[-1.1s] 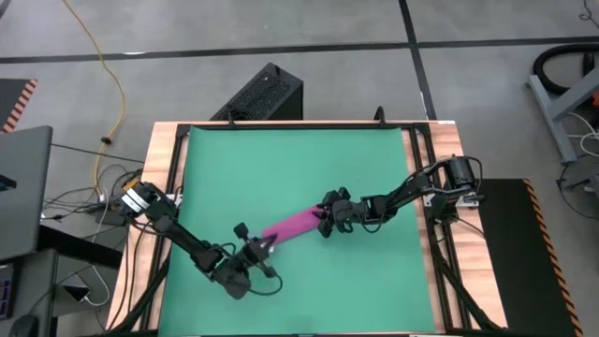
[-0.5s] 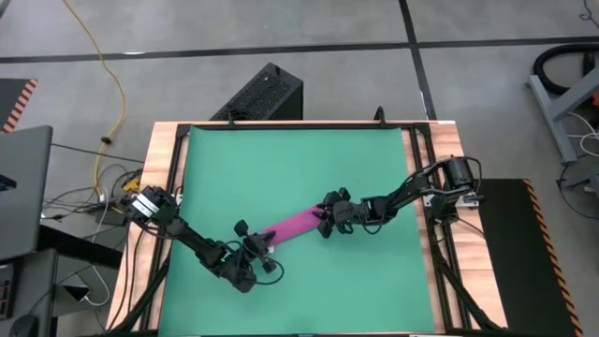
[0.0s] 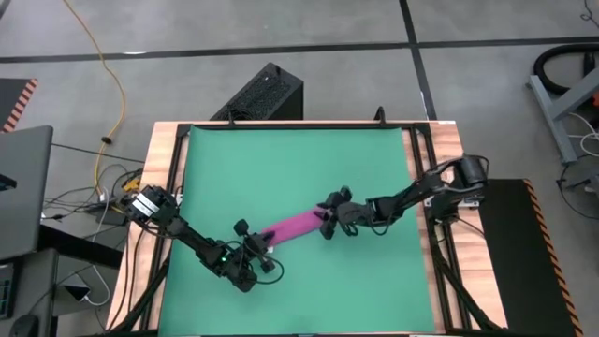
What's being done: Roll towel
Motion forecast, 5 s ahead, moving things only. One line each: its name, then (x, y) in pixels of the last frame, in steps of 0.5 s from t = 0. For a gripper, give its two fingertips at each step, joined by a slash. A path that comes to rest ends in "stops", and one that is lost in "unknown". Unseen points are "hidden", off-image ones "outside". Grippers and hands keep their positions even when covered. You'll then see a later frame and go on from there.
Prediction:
magenta rolled towel: (293, 225) (295, 226) (296, 228) (298, 229) (300, 229) (303, 229) stops
robot's left gripper: (275, 234)/(275, 234) (281, 233)/(281, 233) (282, 232)/(282, 232) (284, 227)/(284, 227) (287, 230)/(287, 230) (284, 235)/(284, 235) (285, 238)/(285, 238) (281, 233)/(281, 233) (283, 230)/(283, 230) (278, 231)/(278, 231) (282, 234)/(282, 234)
robot's right gripper: (313, 214)/(317, 207) (304, 217)/(307, 207) (306, 226)/(309, 218) (310, 227)/(314, 219) (310, 227)/(314, 219) (310, 227)/(314, 219) (312, 234)/(315, 225) (315, 234)/(319, 227) (315, 234)/(319, 227) (313, 235)/(317, 228) (314, 222)/(317, 213)

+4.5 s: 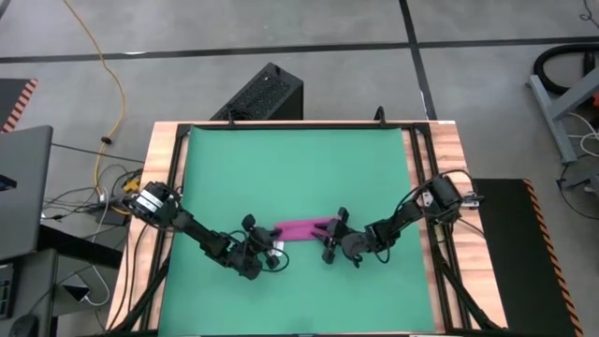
robot's left gripper: (278, 231)/(278, 231) (282, 234)/(282, 234) (255, 197)/(255, 197) (232, 188)/(232, 188) (234, 201)/(234, 201) stops
robot's right gripper: (313, 235)/(317, 228) (314, 222)/(317, 213) (364, 188)/(366, 177) (406, 168)/(407, 159) (381, 185)/(384, 177) stops

